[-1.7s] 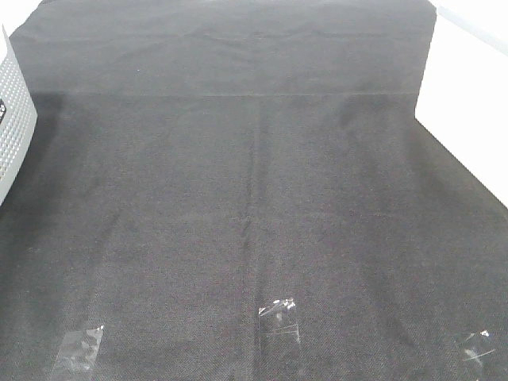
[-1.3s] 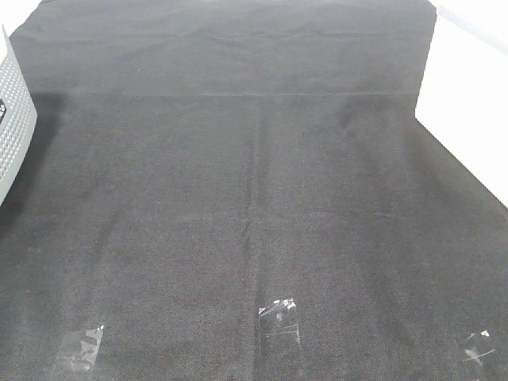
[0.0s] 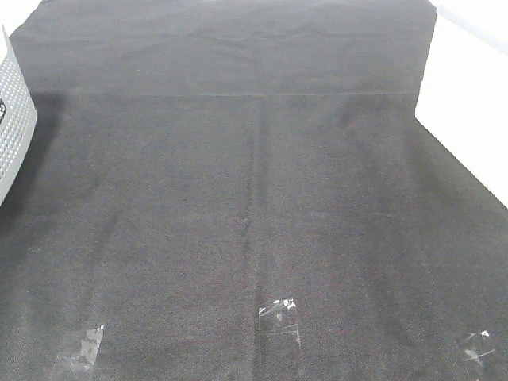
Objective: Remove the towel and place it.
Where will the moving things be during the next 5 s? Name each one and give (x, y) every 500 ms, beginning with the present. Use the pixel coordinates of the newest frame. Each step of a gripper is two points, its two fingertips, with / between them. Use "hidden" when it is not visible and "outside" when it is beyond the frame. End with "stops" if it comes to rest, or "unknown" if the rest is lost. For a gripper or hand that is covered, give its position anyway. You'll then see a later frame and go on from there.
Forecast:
blue towel: hidden hidden hidden hidden hidden hidden hidden (60, 61) (94, 64) (110, 61) (118, 61)
right gripper: outside outside outside outside outside outside outside outside (394, 83)/(428, 45) (288, 100)/(309, 62) (195, 95)/(224, 61)

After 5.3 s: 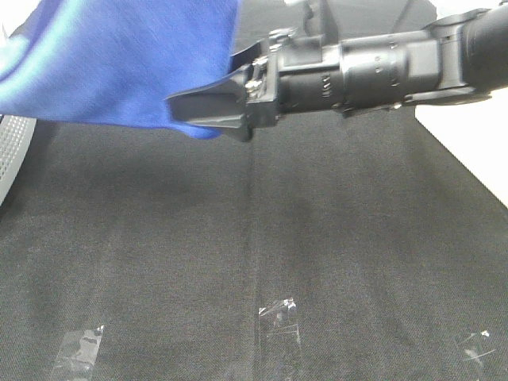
blue towel: (123, 65) (133, 72) (136, 77) (137, 79) (145, 74) (175, 74) (217, 94) (240, 84) (214, 77) (222, 71) (245, 64)
right gripper: (167, 107)/(202, 75) (179, 108)/(192, 94) (187, 114)/(192, 106) (198, 113)/(202, 106) (224, 94)/(227, 88) (248, 73)/(250, 67) outside outside outside outside outside

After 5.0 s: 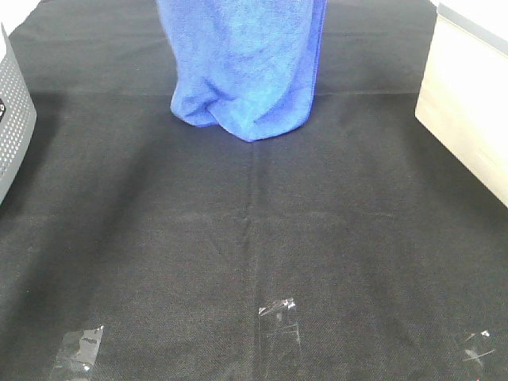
blue towel: (245, 64) (244, 57) (241, 59) (229, 63) (234, 69) (240, 74) (239, 78) (223, 88) (229, 115) (231, 163) (227, 245)
right gripper: outside outside outside outside outside outside outside outside (412, 88)/(407, 76) (433, 170)/(427, 157) (425, 310)/(421, 295)

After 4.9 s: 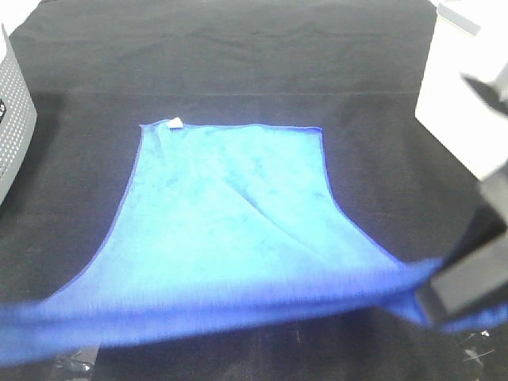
blue towel: (226, 242) (234, 263) (235, 270) stops
left gripper: outside outside outside outside outside outside outside outside outside (143, 281)/(76, 267) (113, 166)/(50, 156)
right gripper: (425, 310)/(421, 295) outside outside outside outside outside outside outside outside (359, 276)/(406, 270) (375, 143)/(415, 150)

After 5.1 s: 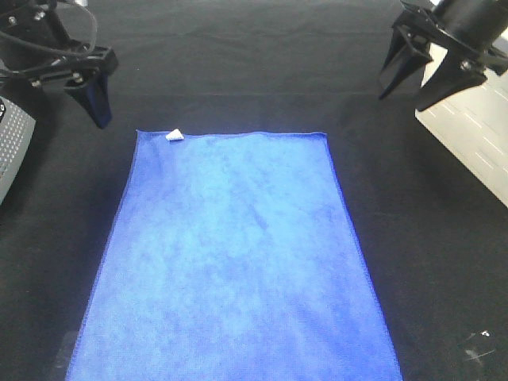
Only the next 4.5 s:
left gripper: (103, 127)/(41, 119) (115, 112)/(67, 117) (145, 125)/(104, 131) (148, 133)/(108, 139) (146, 138)/(110, 144) (156, 141)/(120, 146) (170, 143)/(132, 145) (179, 144)/(141, 146) (174, 145)/(148, 147) (167, 146)/(158, 148)
right gripper: (380, 98)/(418, 110) (344, 74)/(388, 89) (312, 105)/(348, 119) (316, 121)/(350, 135) (325, 129)/(358, 143) (320, 134)/(352, 146) (308, 137)/(341, 148) (295, 140)/(330, 148) (292, 144)/(318, 147) (305, 148)/(313, 146)

